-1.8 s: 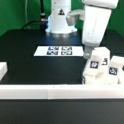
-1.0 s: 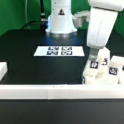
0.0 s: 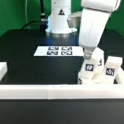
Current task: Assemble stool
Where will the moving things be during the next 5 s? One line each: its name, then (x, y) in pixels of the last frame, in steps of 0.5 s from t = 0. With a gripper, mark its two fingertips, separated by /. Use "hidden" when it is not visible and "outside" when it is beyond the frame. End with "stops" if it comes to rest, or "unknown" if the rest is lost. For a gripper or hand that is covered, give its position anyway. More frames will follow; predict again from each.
white tagged stool leg: (89, 66) (88, 66) (90, 67) (91, 67) (93, 67) (95, 67) (96, 67) (95, 68) stops
white tagged stool leg: (96, 61) (95, 61) (95, 61) (97, 61) (95, 61) (94, 61) stops
white tagged stool leg: (111, 70) (110, 70) (113, 69) (115, 69) (117, 68) stops
round white stool seat: (96, 79) (95, 79) (97, 79) (100, 79) (101, 79) stops
gripper: (88, 57)/(89, 54) (84, 57)/(90, 54) (84, 55)/(95, 56) (84, 55)/(96, 57) (92, 54)/(103, 58) (95, 54)/(102, 58) (100, 56)/(101, 59) (99, 49)/(102, 54) (97, 46)/(112, 50) (91, 51)/(116, 53) (90, 54)/(117, 53)

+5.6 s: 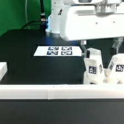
white tagged stool leg: (95, 68) (95, 68) (95, 68) (94, 68) (94, 68) (97, 68) (98, 68) (99, 68) (99, 68) (96, 66) (93, 66)
white tagged stool leg: (93, 61) (93, 61) (93, 61) (88, 61) (88, 62) (90, 62) (91, 62) (93, 61) (94, 61) (100, 61) (105, 61)
white tagged stool leg: (117, 67) (117, 67) (117, 67) (113, 66) (113, 66) (114, 66) (115, 66) (116, 66) (117, 66) (118, 68) (115, 70)
round white stool seat: (102, 79) (102, 79) (102, 79) (97, 79) (98, 79) (99, 79) (100, 79) stops
gripper: (89, 57)/(110, 55) (91, 60)/(104, 56) (89, 65)/(101, 61) (92, 65)/(99, 63) (91, 65)/(101, 63) (92, 64)/(106, 65) (93, 64)/(106, 65) (97, 63)/(107, 65) (96, 62)/(103, 65) (96, 61)/(96, 64) (97, 62)/(93, 64)

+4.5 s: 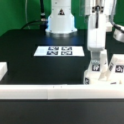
white tagged stool leg: (96, 66) (93, 66) (91, 66) stops
white tagged stool leg: (100, 61) (105, 61) stops
white tagged stool leg: (118, 68) (115, 70) (111, 70) stops
gripper: (96, 61)/(96, 64) (97, 62)/(93, 64) (98, 53)/(94, 57) (97, 51)/(97, 53) (88, 51)/(106, 52) (80, 52)/(106, 52) (83, 52)/(109, 52) (84, 52)/(109, 51) (85, 52)/(110, 50) (83, 54)/(105, 51) (81, 56)/(101, 52)

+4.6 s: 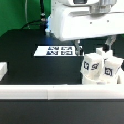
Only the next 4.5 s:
white tagged stool leg: (91, 66) (91, 66) (91, 66) (90, 66) (90, 66) (90, 66) (89, 66) (89, 66) stops
white tagged stool leg: (104, 60) (104, 60) (104, 60) (103, 61) (102, 61) (104, 61) (106, 61) (106, 61) (107, 61) (109, 62)
gripper: (82, 55)/(104, 51) (81, 57)/(101, 52) (80, 60)/(100, 55) (85, 60)/(95, 58) (84, 60)/(95, 58) (85, 58)/(97, 60) (86, 57)/(95, 61) (88, 56)/(92, 61) (90, 56)/(89, 61) (92, 55)/(88, 59)

